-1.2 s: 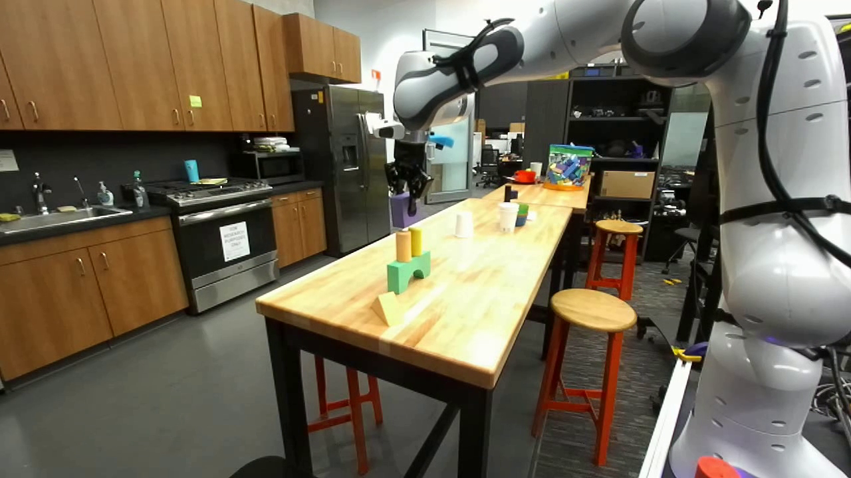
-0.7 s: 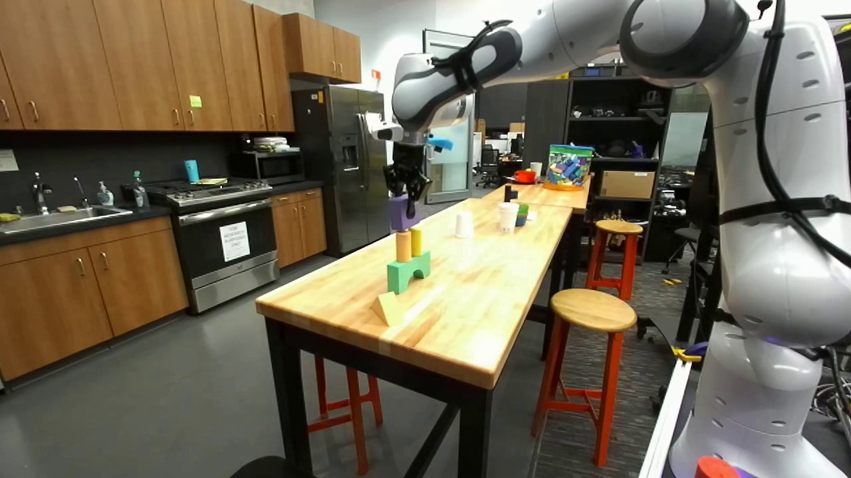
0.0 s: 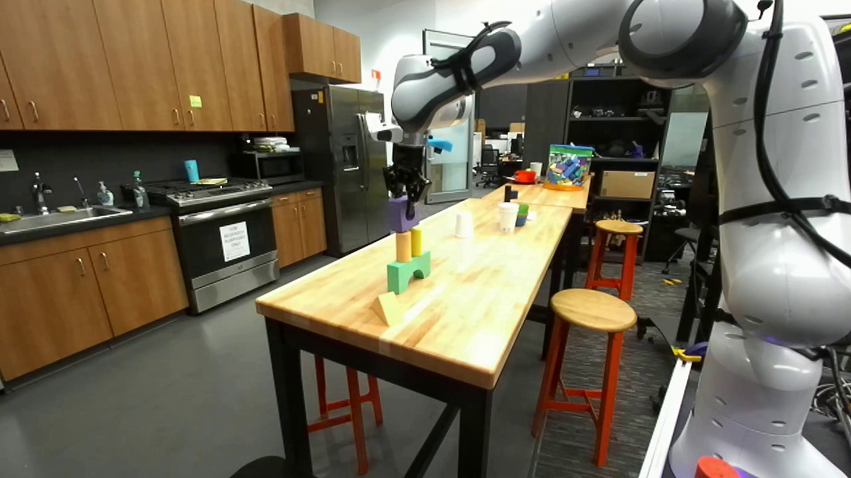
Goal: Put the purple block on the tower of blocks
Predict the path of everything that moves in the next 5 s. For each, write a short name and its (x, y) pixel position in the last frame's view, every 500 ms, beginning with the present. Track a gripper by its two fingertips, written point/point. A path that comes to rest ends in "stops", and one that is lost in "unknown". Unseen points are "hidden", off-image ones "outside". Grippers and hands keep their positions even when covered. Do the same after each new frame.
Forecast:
gripper: (398, 209)/(409, 214) (394, 206)/(414, 214) (391, 202)/(417, 213) (391, 201)/(416, 212) (391, 200)/(416, 212) (391, 201)/(416, 213) (391, 201)/(416, 213) (391, 207)/(417, 218) (394, 187)/(422, 196) (394, 153)/(423, 164) (394, 155)/(423, 166)

